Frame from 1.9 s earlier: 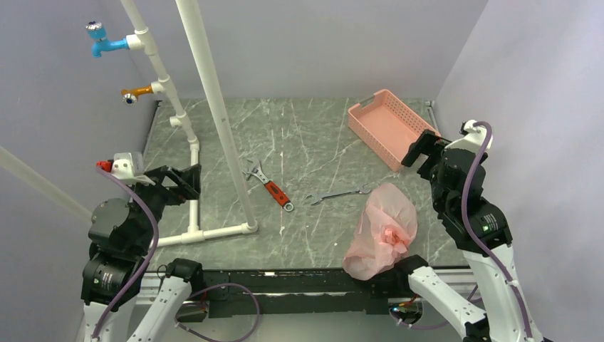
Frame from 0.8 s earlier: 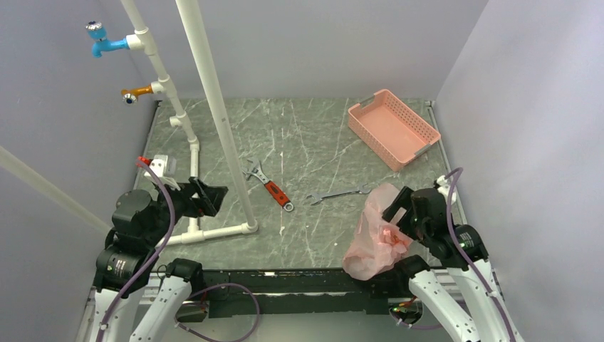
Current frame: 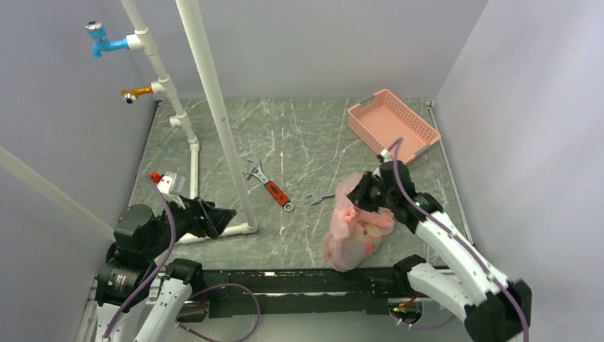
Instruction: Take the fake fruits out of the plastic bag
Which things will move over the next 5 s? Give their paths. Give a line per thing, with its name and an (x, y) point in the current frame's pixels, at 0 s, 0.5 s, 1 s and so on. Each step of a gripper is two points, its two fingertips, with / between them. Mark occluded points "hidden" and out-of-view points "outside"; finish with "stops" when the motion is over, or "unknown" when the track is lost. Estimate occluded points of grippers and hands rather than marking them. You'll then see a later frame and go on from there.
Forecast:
pink plastic bag: (356, 224) (310, 217) (308, 218) (311, 218) (312, 218) (311, 217) (311, 216) (311, 216) (309, 216) (307, 216) (302, 215)
robot's left gripper: (214, 203)/(235, 210) (230, 210)/(246, 220) (239, 216)/(250, 226) (236, 203)/(252, 217) (276, 222)/(288, 242) (308, 218)/(327, 239) (306, 219)/(328, 237) (300, 220)/(321, 237) (297, 220)/(319, 236) (297, 221)/(317, 235) (293, 210)/(312, 221)
robot's right gripper: (344, 199)/(346, 200) (278, 181)/(298, 183) (303, 185)/(326, 180) (307, 194)/(330, 189) (310, 196)/(333, 190) (322, 204)/(341, 201) (321, 209)/(331, 209) (320, 206)/(332, 209) (317, 207)/(330, 209) (318, 204)/(319, 205) (320, 201)/(321, 201)

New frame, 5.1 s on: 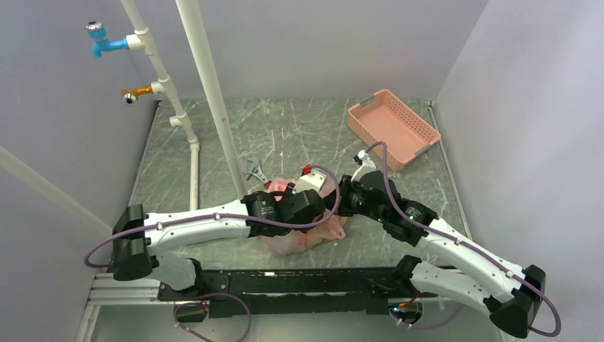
pink plastic bag: (301, 214) (306, 207) (306, 209) (306, 209) (306, 208) (304, 210) (303, 208) (307, 208) (316, 205) (316, 197) (315, 189)
yellow starfruit: hidden (318, 197) (316, 201) (316, 201) (318, 199) hidden hidden hidden (332, 195) hidden hidden
robot's left gripper: (294, 210)/(307, 217) (288, 214)/(288, 214) (296, 218)/(296, 218) (297, 219)/(297, 219) (289, 221)/(301, 229) (314, 205)/(332, 225) (294, 213)/(317, 231) (268, 219)/(291, 234) (276, 227)/(279, 229) (292, 171)/(292, 171) (284, 205)/(284, 205)
robot's right gripper: (321, 201)/(322, 201) (353, 184)/(354, 184) (344, 194)/(356, 192) (336, 211)/(350, 213) (334, 210)/(334, 210) (331, 203)/(331, 203) (332, 203)/(332, 203) (341, 200)/(342, 200) (353, 195)/(354, 195) (352, 154)/(353, 154) (351, 182)/(361, 183)

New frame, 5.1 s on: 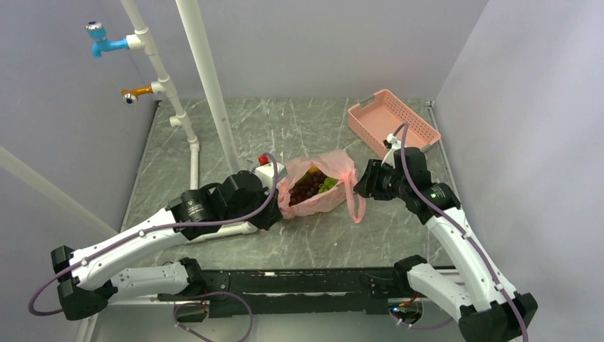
robot's left gripper: (282, 217)/(282, 217) (286, 219)/(286, 219) (279, 234)/(279, 234) (286, 242)/(286, 242) (295, 248)/(295, 248) (295, 243)/(310, 255) (312, 190)/(337, 209) (303, 177)/(324, 194) (315, 170)/(315, 170) stops
robot's right gripper: (355, 188)/(367, 189) (351, 198)/(352, 198) (369, 173)/(370, 173) (371, 175)/(385, 178) (324, 187)/(331, 185) (331, 216)/(332, 216) (335, 223)/(335, 223) (336, 221)/(337, 221) (343, 225)/(343, 225) (330, 210)/(332, 209) (337, 192)/(337, 192)

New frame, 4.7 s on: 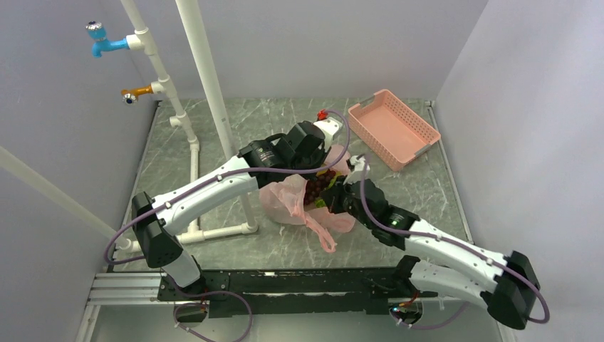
green grape bunch: (329, 193) (331, 192) (330, 194) (332, 193) (332, 194) (329, 197) (327, 198) (327, 197) (327, 197) (330, 195) (350, 163)
robot's left gripper: (318, 167)/(318, 167) (315, 169)/(315, 169) (315, 173)/(315, 173) (315, 173)/(315, 173) (315, 174)/(315, 174) (314, 178)/(314, 178) (315, 180)/(315, 180) (313, 181)/(313, 181) (311, 184)/(311, 184) (307, 187)/(307, 187) (306, 188)/(306, 188)
robot's right gripper: (321, 192)/(322, 192) (364, 203)/(364, 203) (340, 203)/(345, 203) (303, 238)/(308, 234) (305, 240)/(319, 234) (323, 199)/(342, 202) (320, 193)/(341, 199) (323, 197)/(334, 200) (328, 201)/(329, 201) (330, 201)/(331, 201) (352, 166)/(353, 166)

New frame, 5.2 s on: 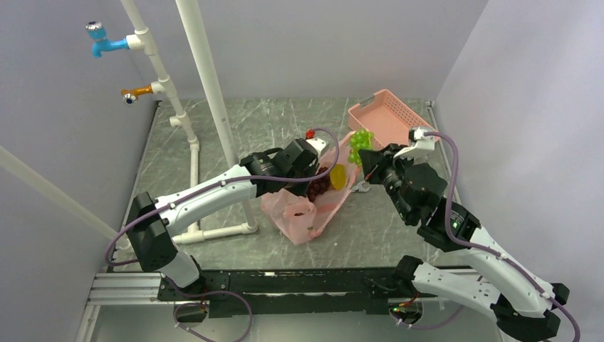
green grape bunch: (361, 147) (347, 153) (329, 194) (368, 125) (393, 127) (394, 143) (394, 143) hidden (394, 143) stops
robot's left gripper: (306, 188)/(306, 188) (304, 185)/(304, 185) (300, 179)/(300, 179) (298, 185)/(298, 185) (299, 182)/(299, 182) (303, 170)/(310, 173) (288, 173)/(312, 186) (304, 211)/(327, 234) (322, 212)/(331, 228) (298, 230)/(298, 230) (290, 240)/(290, 240)
robot's right gripper: (363, 149)/(364, 149) (341, 151)/(342, 151) (334, 201)/(335, 200) (367, 124)/(368, 124) (396, 120)/(397, 120) (389, 131)/(400, 135) (378, 131)/(394, 134) (366, 149)/(382, 148) (356, 187)/(367, 179) (338, 209)/(341, 200) (308, 199)/(318, 195)

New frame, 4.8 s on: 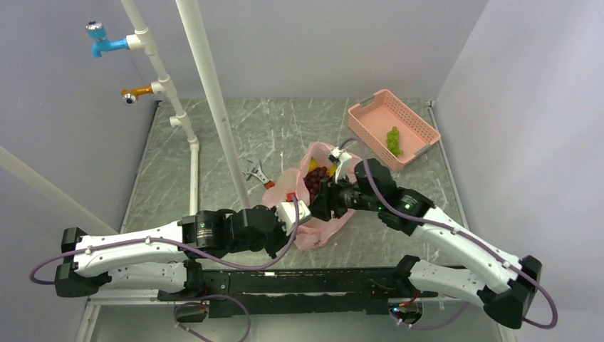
pink plastic bag: (316, 196) (315, 196) (313, 196) (312, 196) (316, 196) (318, 195) (322, 196) (325, 194) (329, 204) stops
dark red grape bunch: (316, 181) hidden hidden hidden (316, 193) (318, 199) (315, 200) (306, 201) (292, 171) (348, 118) (385, 121)
yellow starfruit: (338, 178) (339, 176) (338, 176) (339, 175) hidden (338, 177) hidden hidden (348, 196) stops
yellow-green fruit: (313, 166) (313, 165) (313, 163) (314, 162) hidden hidden hidden hidden (311, 187) stops
robot's left gripper: (295, 238)/(295, 238) (285, 239)/(285, 239) (287, 242)/(287, 242) (285, 244)/(285, 244) (285, 241)/(285, 241) (285, 241)/(285, 241) (285, 241)/(285, 241) (279, 232)/(279, 232) (277, 229)/(277, 229) stops
robot's right gripper: (306, 210)/(314, 205) (311, 192)/(324, 189) (308, 181)/(323, 180) (314, 179)/(314, 179) (320, 187)/(321, 187) (325, 195)/(326, 195) (322, 188)/(323, 188) (318, 188)/(319, 188) (292, 171)/(293, 171) (351, 107)/(351, 107) (391, 114)/(392, 114)

